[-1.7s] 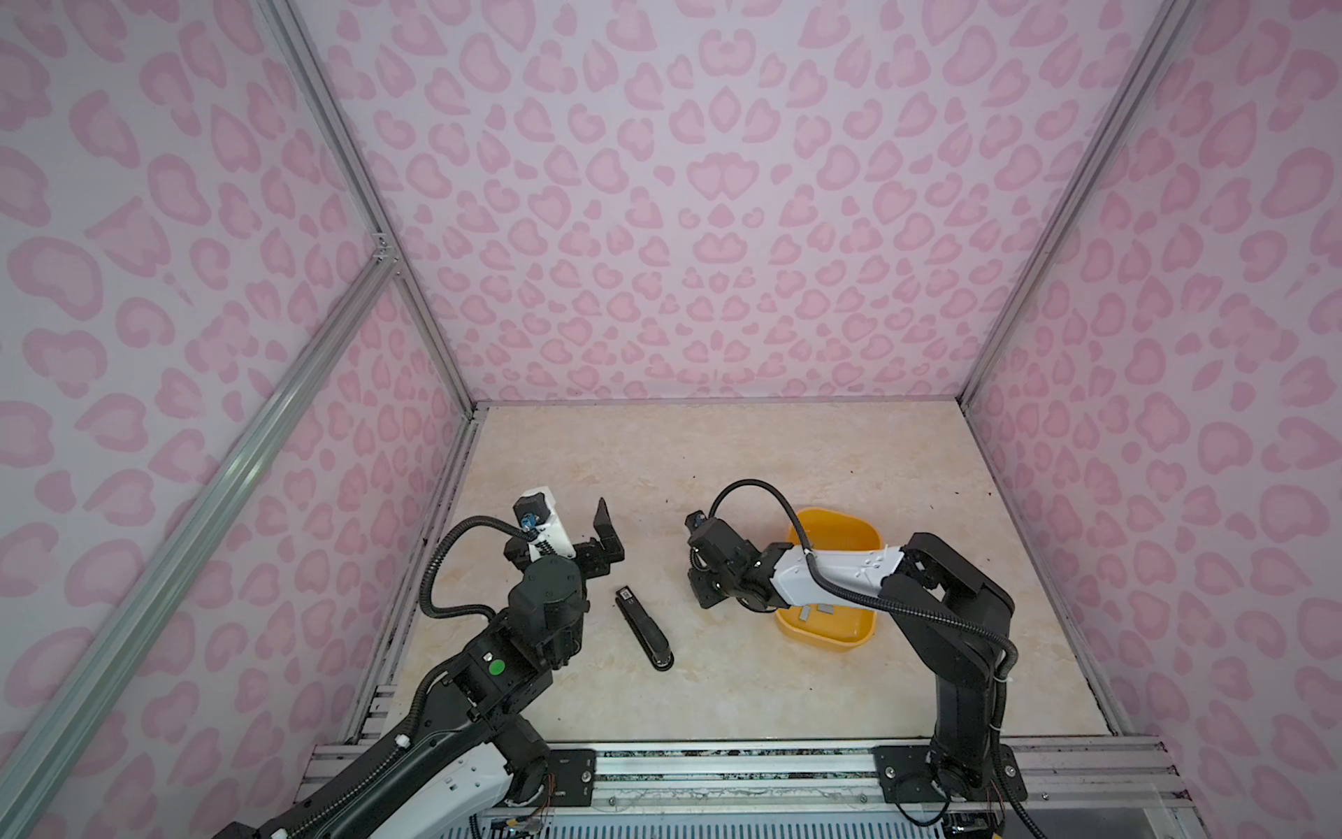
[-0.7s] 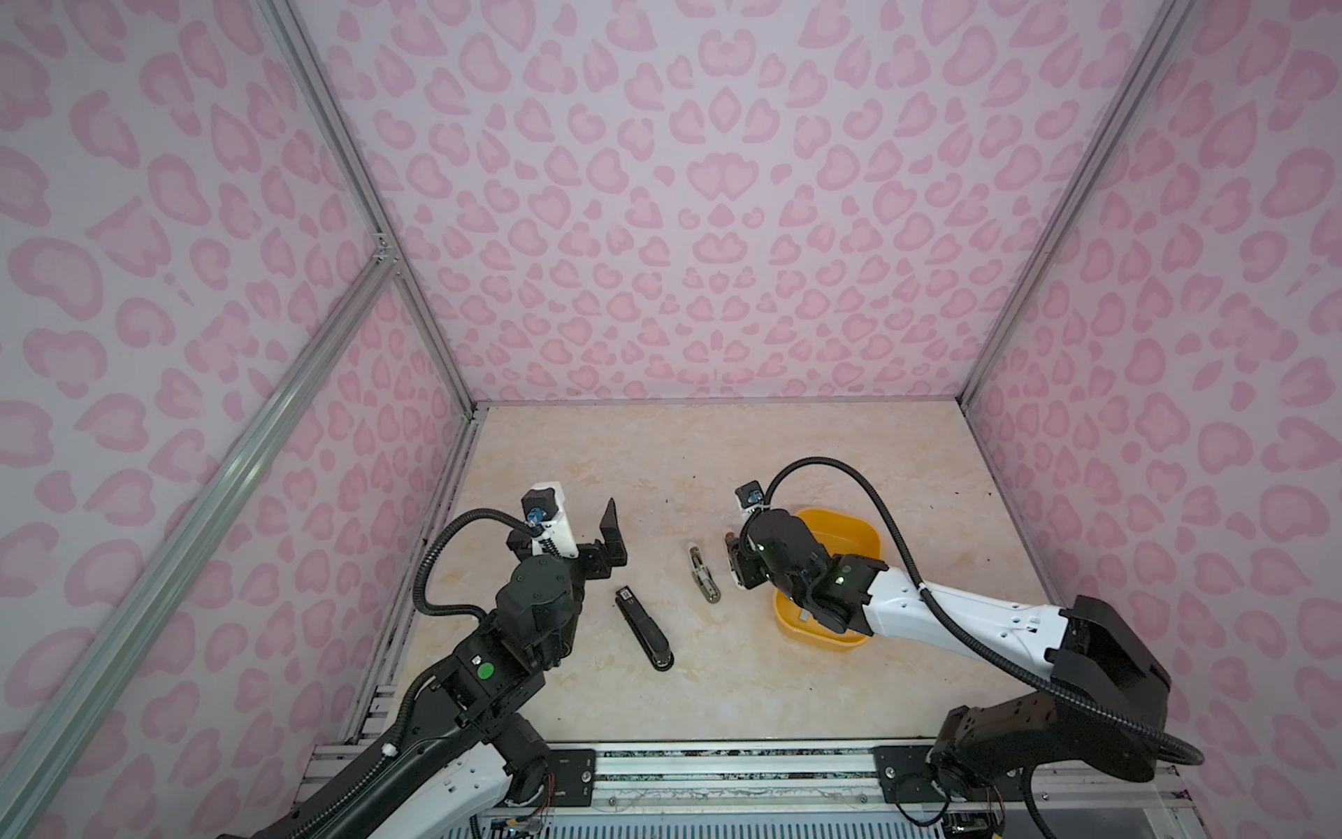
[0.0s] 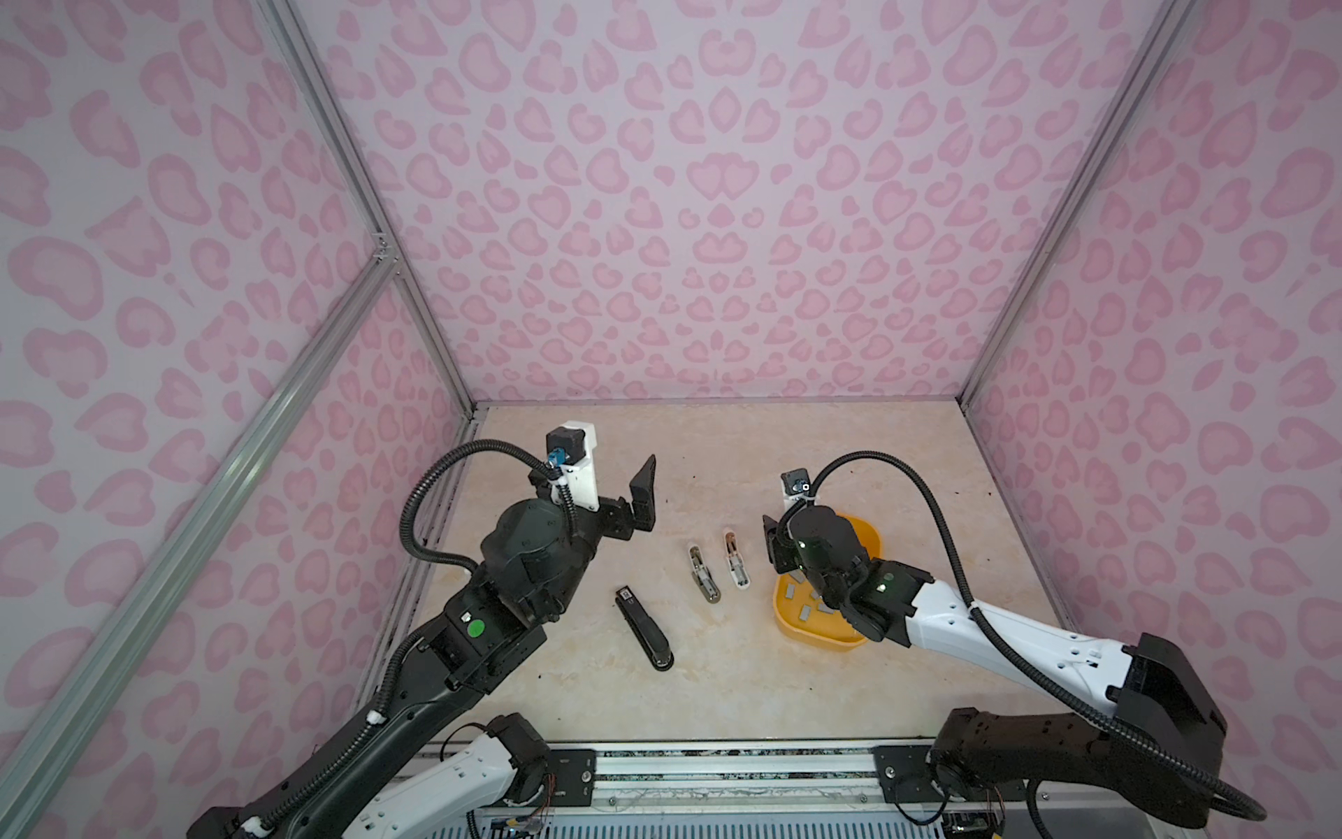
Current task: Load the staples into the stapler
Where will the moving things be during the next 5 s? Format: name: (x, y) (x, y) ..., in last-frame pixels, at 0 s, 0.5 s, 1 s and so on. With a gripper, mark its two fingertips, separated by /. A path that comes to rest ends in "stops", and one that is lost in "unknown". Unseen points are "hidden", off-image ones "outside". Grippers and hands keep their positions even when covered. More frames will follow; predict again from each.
black stapler: (644, 627) (644, 627) (644, 627) hidden hidden hidden hidden hidden (656, 539) (665, 563) (671, 571)
robot's left gripper: (583, 447)/(651, 458) (649, 516)/(657, 568) (679, 581)/(660, 626) (665, 602)/(641, 644) (667, 612)/(642, 649) (666, 622)/(648, 649) (671, 621)/(662, 635) (680, 554)/(676, 571) (656, 514)/(668, 530) (662, 564)/(674, 577) (673, 564)/(684, 578)
robot's right gripper: (765, 517)/(797, 508) (792, 515)/(829, 508) (802, 514)/(840, 508) (821, 510)/(863, 508) (818, 507)/(860, 507) (813, 508)/(854, 506) (814, 507)/(855, 506) (812, 502)/(853, 500) (812, 503)/(846, 502) (732, 545)/(755, 528) (702, 569)/(721, 546)

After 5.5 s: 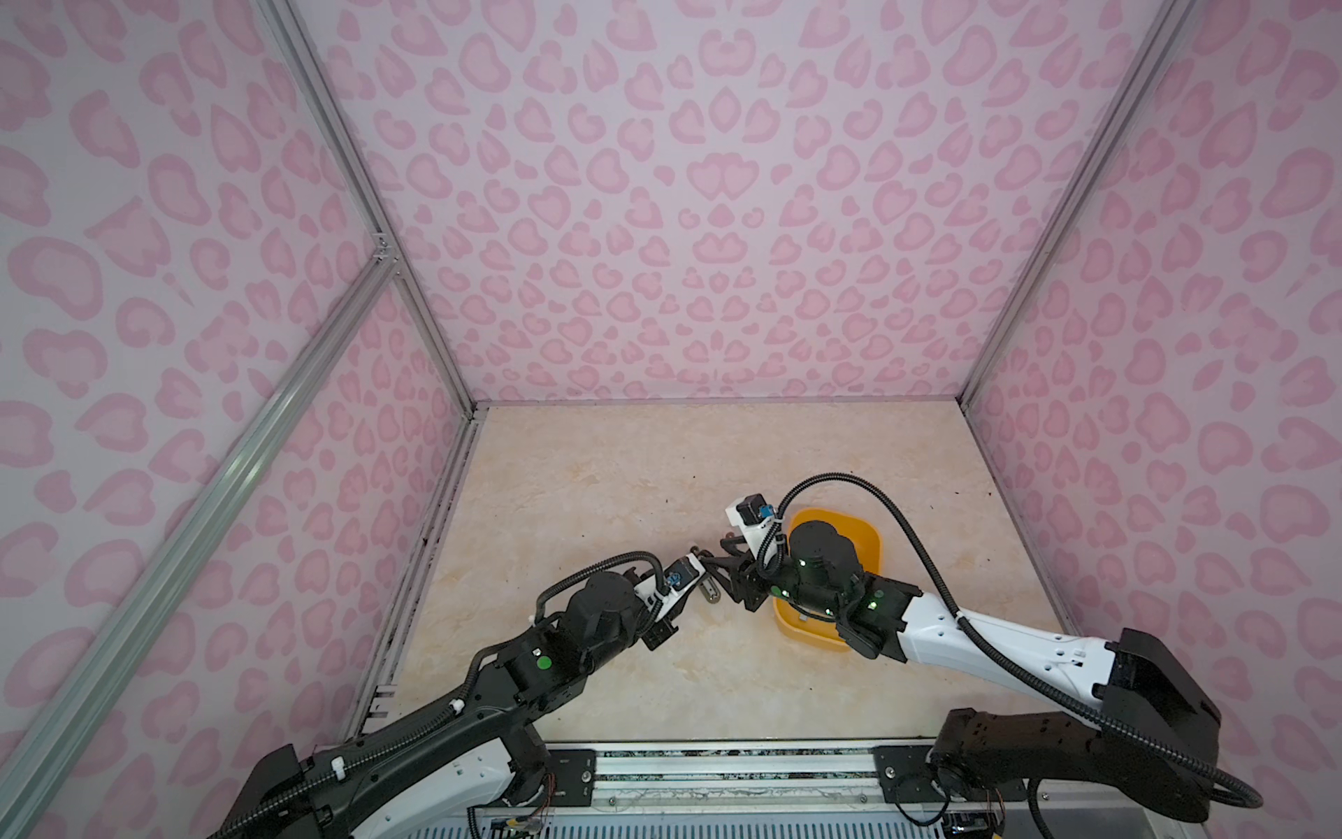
black stapler: (673, 573) (675, 573) (679, 571) (688, 567) (700, 562) (699, 576) (699, 590) (700, 602) (702, 617) stops
robot's left gripper: (682, 570)/(692, 585) (679, 570)/(689, 585) (677, 571)/(688, 586) (674, 572)/(685, 586) (676, 570)/(687, 585) (683, 572)/(693, 587) (688, 582)/(697, 598) (699, 597)/(706, 614) (707, 608)/(712, 626) (703, 612)/(708, 630) (690, 611)/(696, 629)
robot's right gripper: (702, 562)/(719, 545) (699, 560)/(704, 555) (699, 559)/(700, 557) (705, 549)/(707, 547) (716, 544)/(723, 539) (729, 545)/(747, 529) (734, 589)/(747, 558) (728, 618)/(734, 586) (719, 629)/(721, 606) stops

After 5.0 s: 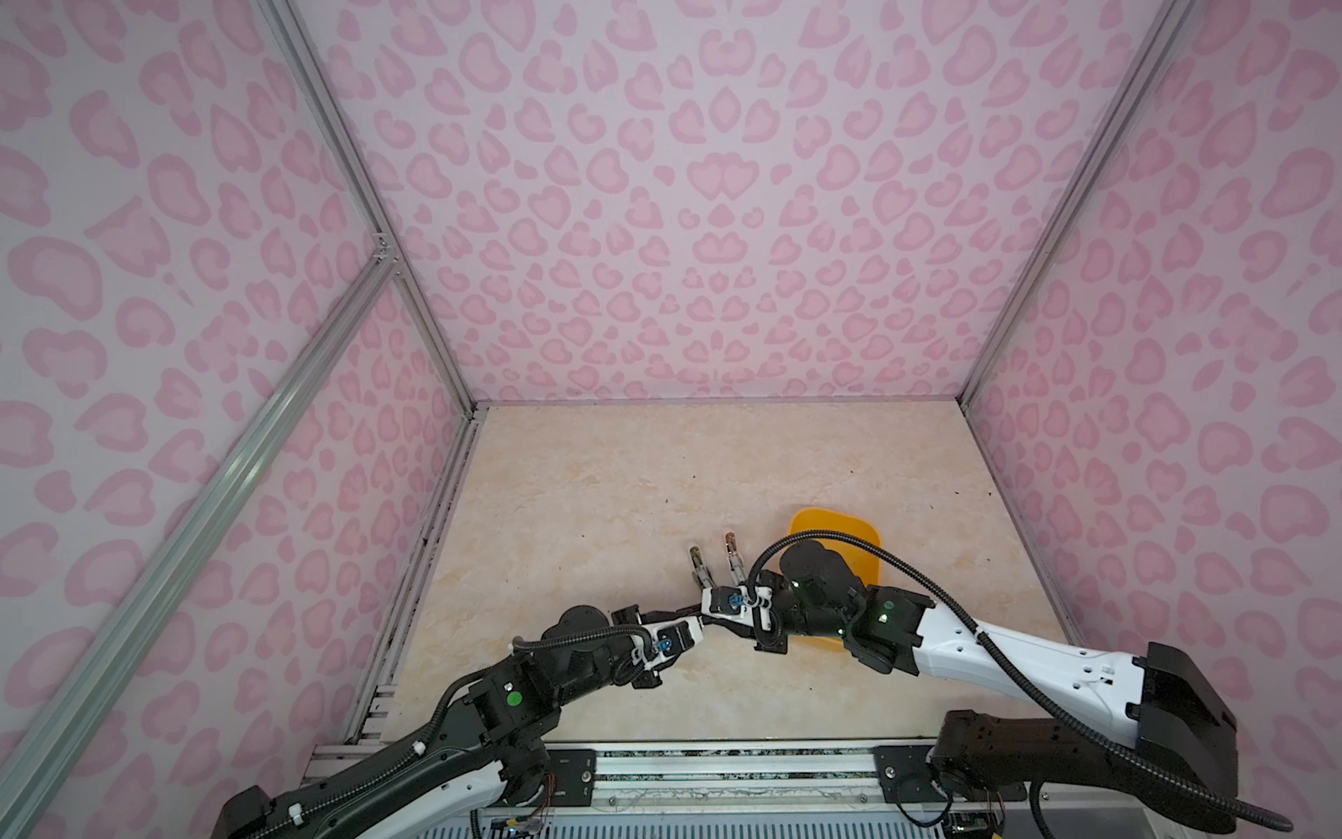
black stapler: (694, 617) (686, 617) (684, 615) (682, 612) (679, 608) (687, 585) (695, 561) (702, 537) (701, 536) stops
robot's left gripper: (690, 611)/(696, 629) (683, 610)/(690, 628) (680, 611)/(688, 630) (672, 602)/(682, 620) (660, 591)/(673, 609) (653, 563)/(668, 581) (627, 524)/(671, 555) (593, 519)/(644, 540) (591, 511)/(649, 525) (565, 518)/(624, 520) (578, 514)/(636, 520)
robot's right gripper: (714, 622)/(715, 603) (708, 623)/(709, 606) (712, 622)/(712, 621) (720, 616)/(720, 610) (735, 601)/(735, 594) (751, 584)/(753, 577) (754, 567)/(757, 560) (745, 565)/(749, 558) (720, 577)/(724, 570) (740, 561)/(745, 556) (728, 559)/(733, 554)

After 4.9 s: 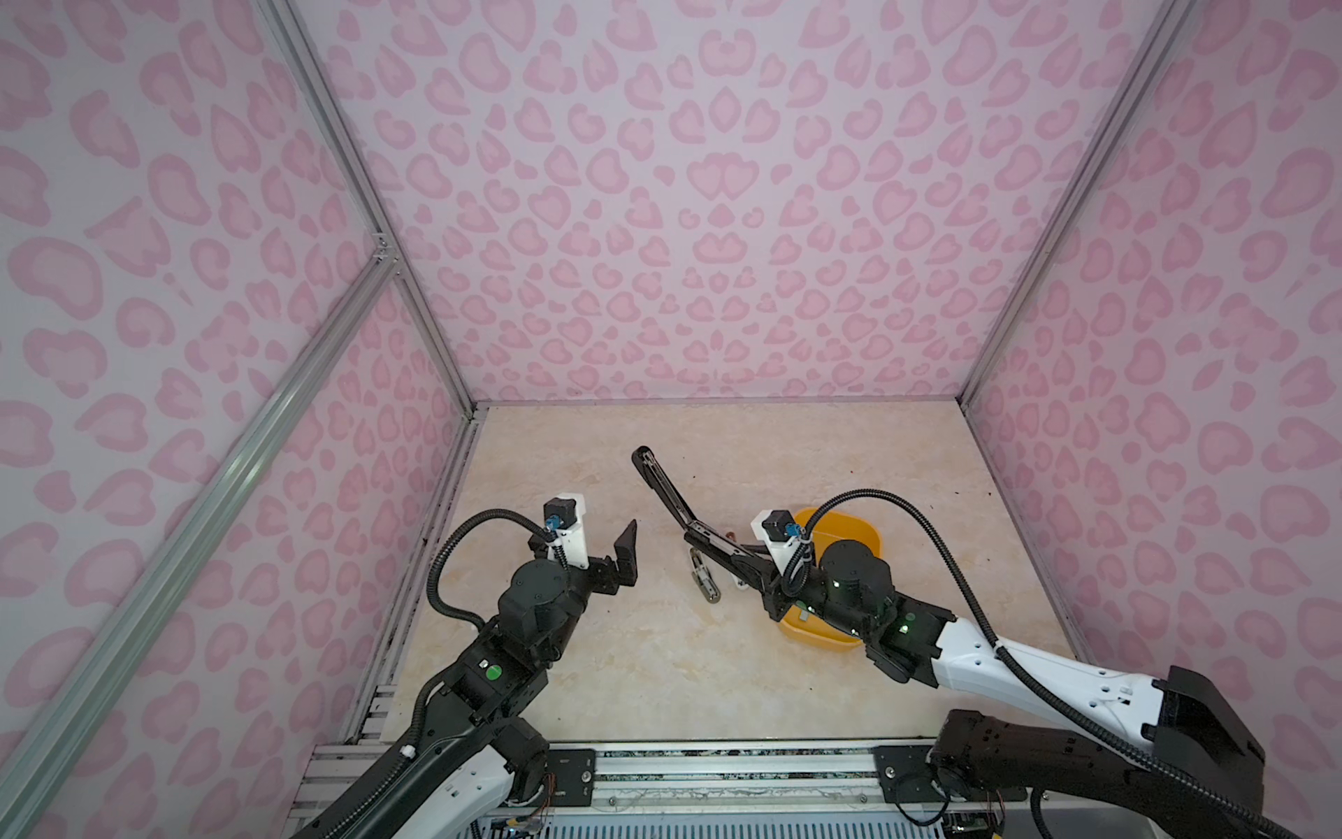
black stapler: (696, 526) (684, 543) (690, 537) (689, 541) (684, 552) (678, 562) (673, 560) (657, 566) stops
robot's left gripper: (575, 515)/(633, 522) (594, 510)/(650, 511) (583, 510)/(640, 508) (585, 510)/(642, 508) (585, 508)/(641, 504) (571, 514)/(628, 508) (528, 522)/(586, 504) (526, 522)/(585, 504) (523, 523)/(581, 504) (520, 530)/(568, 495) (505, 540)/(564, 513)
robot's right gripper: (733, 557)/(737, 551) (719, 570)/(723, 565) (724, 568)/(729, 563) (711, 570)/(716, 565) (706, 577)/(711, 571) (711, 577)/(716, 573) (680, 571)/(686, 568) (649, 583)/(655, 582) (658, 600)/(664, 598) (647, 561)/(683, 558) (752, 524)/(814, 526)

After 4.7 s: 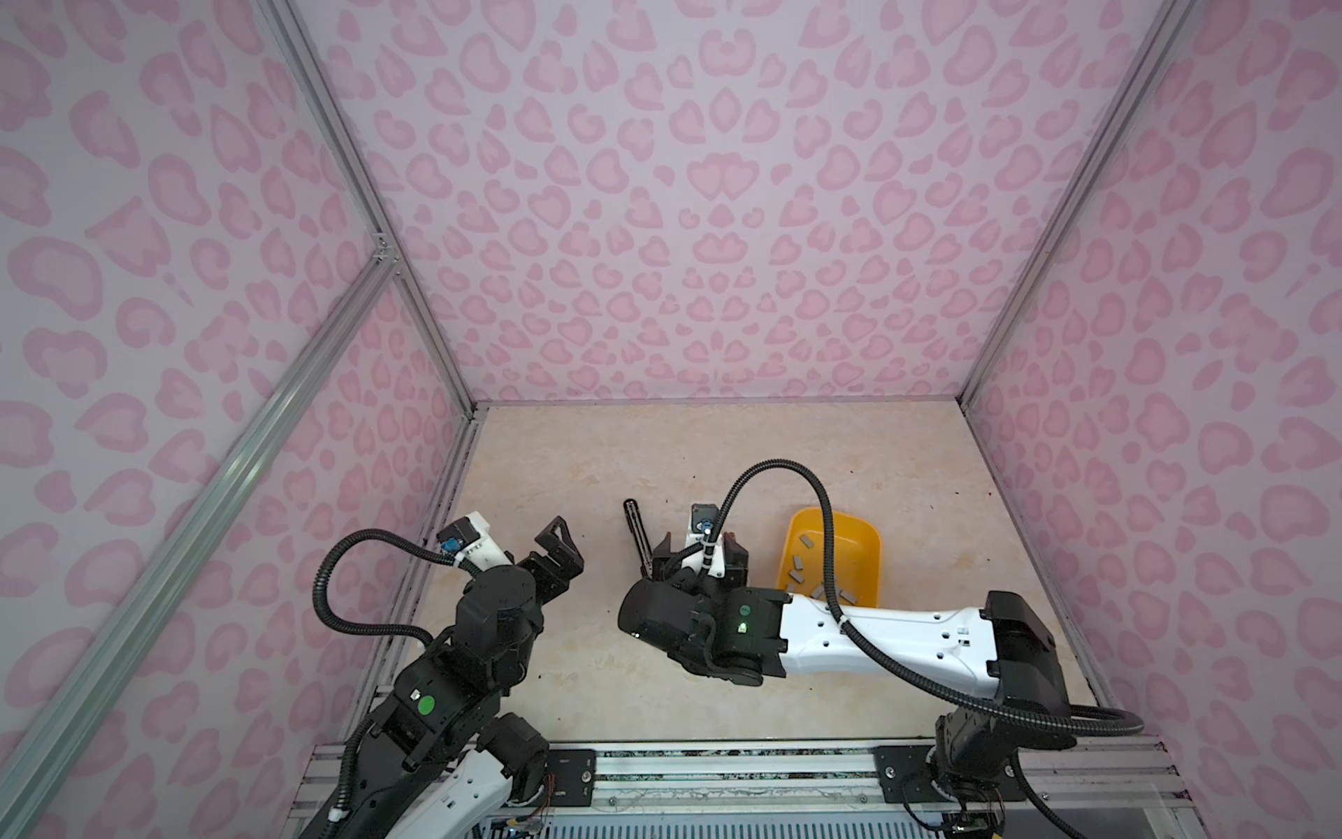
robot's left gripper: (512, 552)/(562, 520) (517, 516)/(578, 495) (551, 494)/(612, 483) (547, 496)/(611, 492) (533, 502)/(597, 496) (527, 506)/(591, 499) (528, 507)/(591, 501) (528, 508)/(591, 502) (528, 509)/(591, 502) (539, 523)/(599, 515) (531, 581)/(587, 564)
robot's right gripper: (670, 536)/(722, 536) (780, 530)/(832, 533) (803, 532)/(817, 533) (806, 540)/(822, 541) (801, 534)/(819, 533) (799, 537)/(813, 536) (801, 536)/(812, 535) (800, 538)/(811, 538) (803, 539)/(808, 539) (807, 528)/(811, 528) (770, 538)/(774, 537)

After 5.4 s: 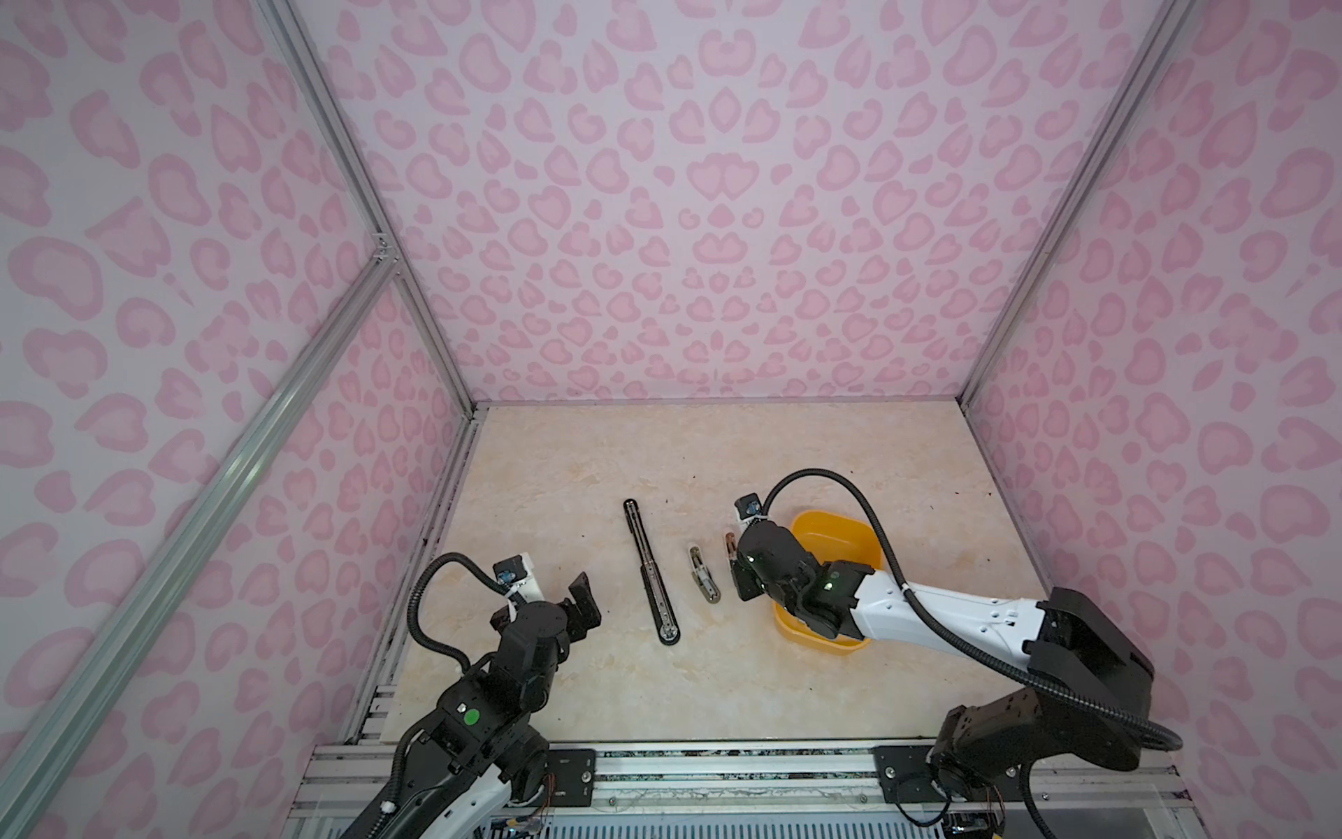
robot's left gripper: (530, 594)/(583, 575) (526, 593)/(579, 574) (524, 593)/(576, 573) (530, 594)/(582, 577) (535, 593)/(588, 577) (534, 592)/(587, 576) (534, 592)/(586, 576) (536, 592)/(590, 578) (540, 589)/(595, 575) (530, 560)/(587, 545) (535, 529)/(592, 518)
robot's right gripper: (738, 551)/(741, 550) (726, 570)/(729, 569) (756, 589)/(759, 589) (754, 577)/(756, 576) (742, 554)/(742, 554) (762, 538)/(763, 538) (782, 536)/(783, 536) (819, 555)/(823, 556) (847, 574)/(852, 575) (838, 555)/(850, 558) (820, 560)/(831, 561)

